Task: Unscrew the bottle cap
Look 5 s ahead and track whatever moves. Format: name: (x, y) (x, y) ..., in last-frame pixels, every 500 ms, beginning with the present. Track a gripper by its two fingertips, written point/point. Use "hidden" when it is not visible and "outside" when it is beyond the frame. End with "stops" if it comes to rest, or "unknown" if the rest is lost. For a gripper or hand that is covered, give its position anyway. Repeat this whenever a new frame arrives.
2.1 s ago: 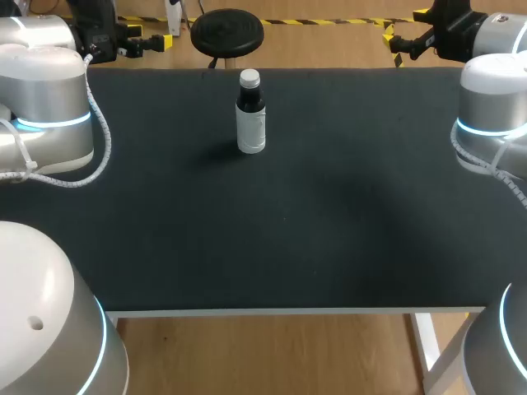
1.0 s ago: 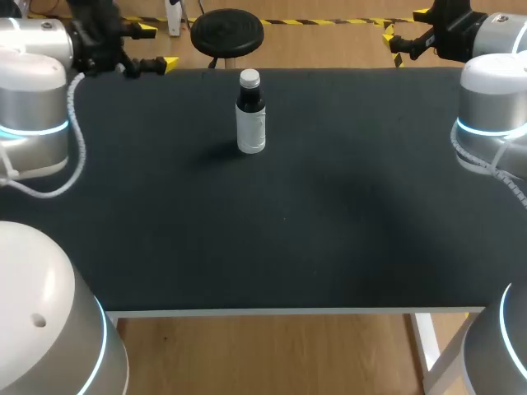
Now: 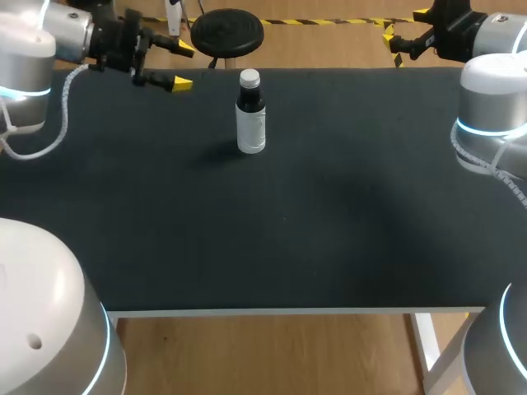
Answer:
robot's left gripper: (195, 53)/(193, 81) (201, 56)/(198, 83) (213, 61)/(210, 86) (229, 71)/(225, 95) (238, 71)/(234, 95) (251, 74)/(247, 98) (258, 76)/(253, 99) (258, 76)/(253, 100) (261, 77)/(256, 101) (261, 84)/(258, 95) (260, 84)/(257, 95)

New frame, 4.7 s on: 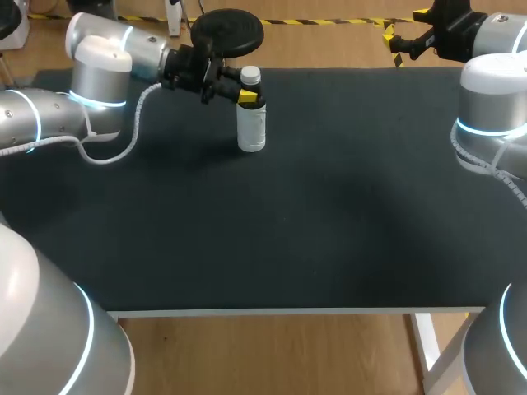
robot's right gripper: (383, 36)/(410, 15) (383, 36)/(410, 15) (383, 36)/(410, 15) (383, 36)/(410, 15) (383, 36)/(410, 15) (383, 36)/(410, 15) (367, 47)/(386, 19) (346, 49)/(355, 24) (325, 57)/(326, 34) (323, 58)/(323, 35) (297, 66)/(298, 44)

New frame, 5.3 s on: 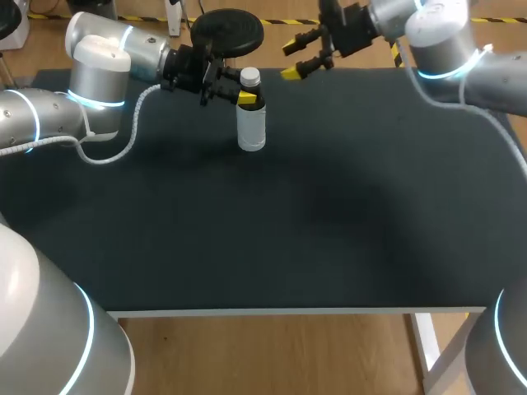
robot's right gripper: (281, 75)/(281, 53) (265, 79)/(267, 55) (256, 79)/(258, 55) (251, 82)/(252, 58) (247, 88)/(247, 64) (246, 85)/(245, 66) (247, 82)/(247, 71) (250, 84)/(246, 72) (248, 82)/(240, 71) (251, 82)/(237, 67) (254, 80)/(244, 61)

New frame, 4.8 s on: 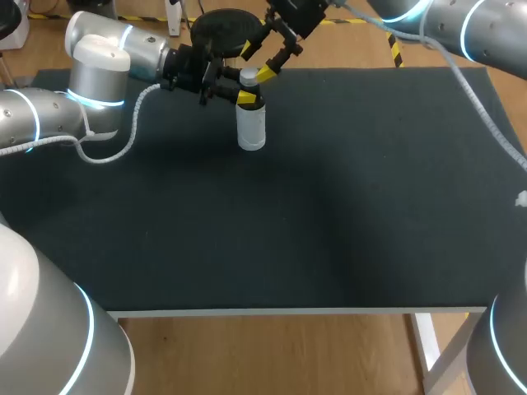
robot's right gripper: (255, 80)/(242, 61) (253, 84)/(247, 63) (249, 92)/(248, 66) (246, 94)/(245, 69) (244, 88)/(243, 73) (245, 85)/(244, 74) (246, 87)/(243, 75) (248, 87)/(239, 75) (250, 87)/(238, 78) (254, 90)/(239, 81) (254, 90)/(238, 83)

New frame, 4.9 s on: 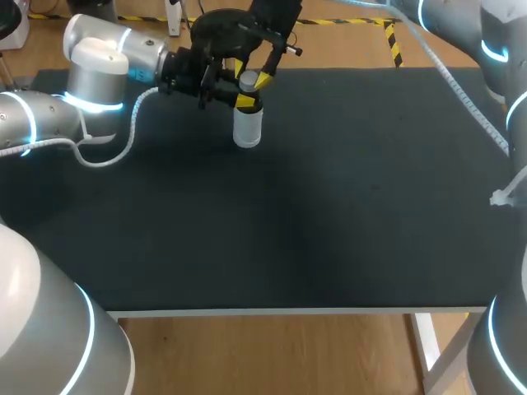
robot's right gripper: (254, 90)/(239, 82) (260, 88)/(230, 75) (259, 82)/(240, 69) (257, 87)/(249, 71) (255, 89)/(254, 64) (249, 92)/(250, 60) (250, 93)/(250, 64) (249, 94)/(248, 66) (248, 87)/(246, 72) stops

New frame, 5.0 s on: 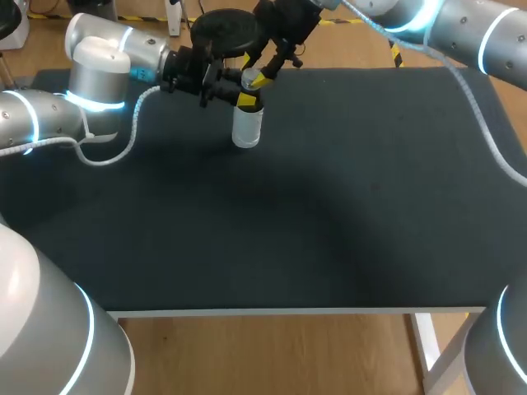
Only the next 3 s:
white bottle cap: (252, 77) (253, 75) (255, 64) (276, 61) (292, 77) (298, 97) (305, 107)
robot's right gripper: (252, 87)/(243, 75) (257, 86)/(243, 75) (259, 79)/(245, 69) (283, 63)/(271, 52) (295, 89)/(287, 80) (296, 105)/(293, 95) (304, 120)/(304, 109)

